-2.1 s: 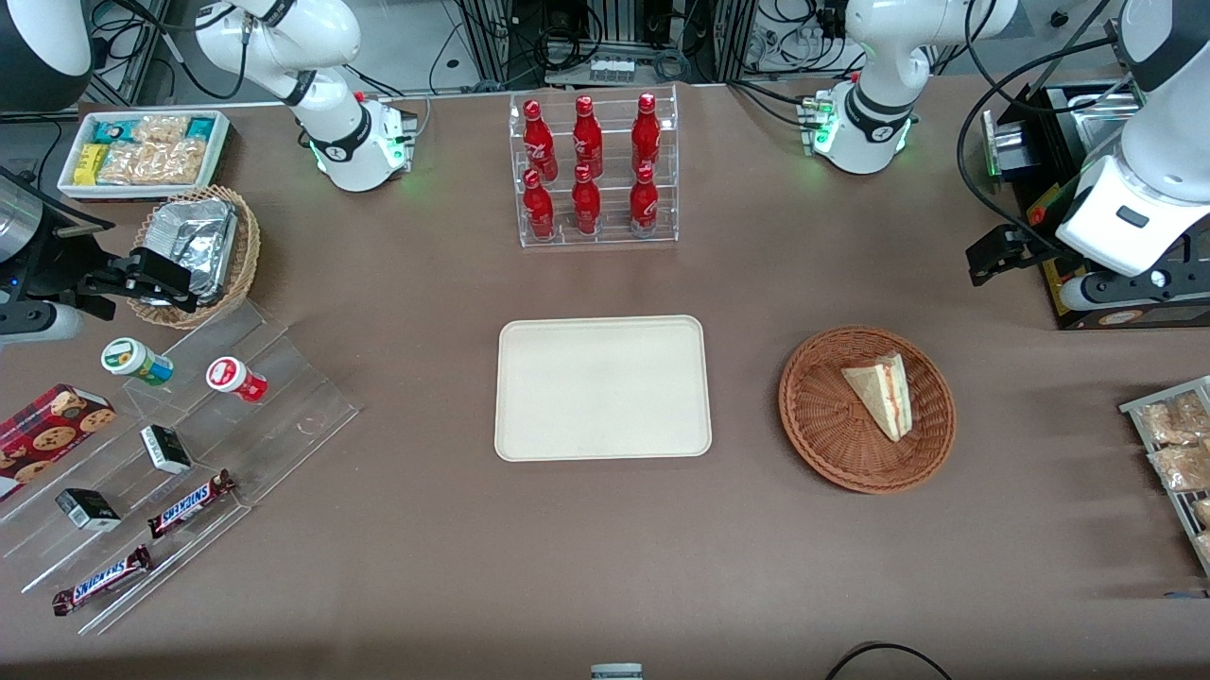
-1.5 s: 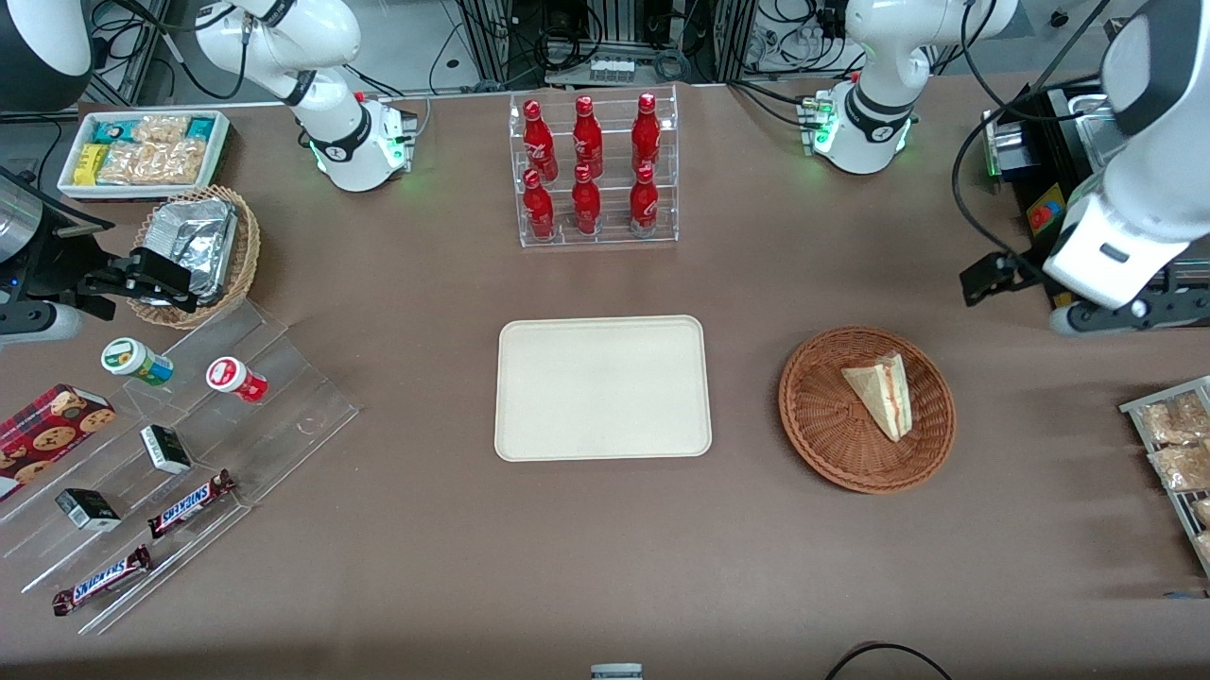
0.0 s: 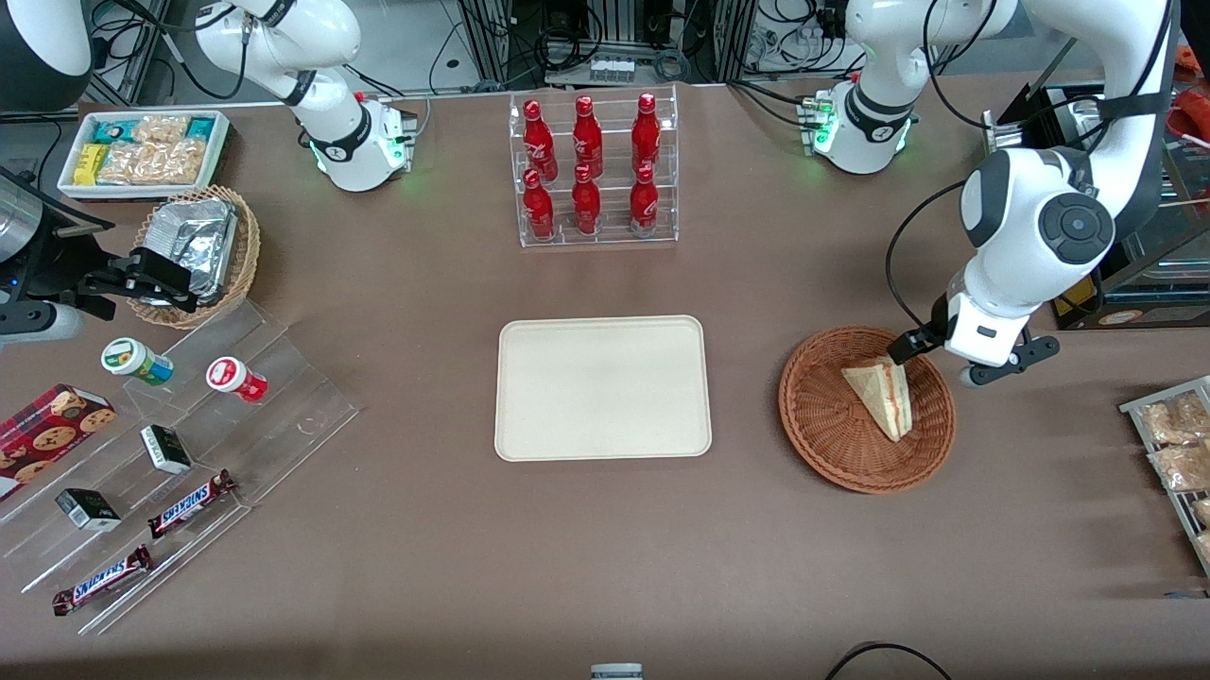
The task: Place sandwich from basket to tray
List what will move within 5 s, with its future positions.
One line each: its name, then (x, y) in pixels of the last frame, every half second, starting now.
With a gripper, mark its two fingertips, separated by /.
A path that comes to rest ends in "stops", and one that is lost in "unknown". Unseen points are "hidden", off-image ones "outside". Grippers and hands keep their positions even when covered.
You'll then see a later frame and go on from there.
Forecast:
wrapped triangular sandwich: (881, 393) (881, 393) (881, 393) (881, 393) (882, 389) (885, 382) (887, 374) (845, 366) (765, 363) (709, 369) (682, 373)
gripper: (899, 359)/(948, 337) (884, 373)/(929, 349) (865, 369)/(909, 346) (858, 378)/(900, 356) (869, 373)/(888, 365) (894, 356)/(901, 353) (906, 336)/(914, 333) (841, 327)/(850, 325) (757, 328)/(765, 328) (707, 330)/(715, 331) (682, 335)/(690, 336)

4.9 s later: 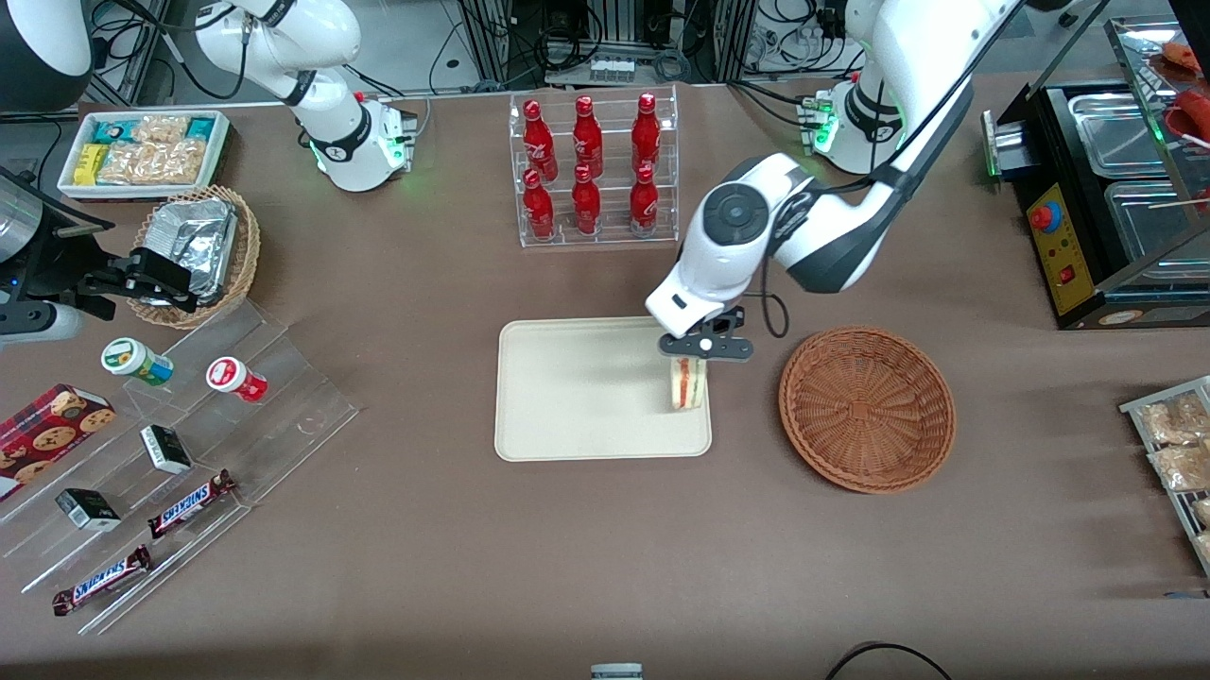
wrapped triangular sandwich: (686, 372) (666, 376) (650, 378) (647, 384) (652, 391) stops
gripper: (688, 335)/(696, 335) (668, 343)/(676, 343) (650, 345)/(657, 345) (647, 353)/(655, 354) (653, 363)/(661, 363) (637, 366)/(672, 364) (627, 369)/(679, 364) (652, 338)/(709, 328) (700, 323)/(763, 305) (782, 305)/(848, 281) (895, 292)/(972, 277)

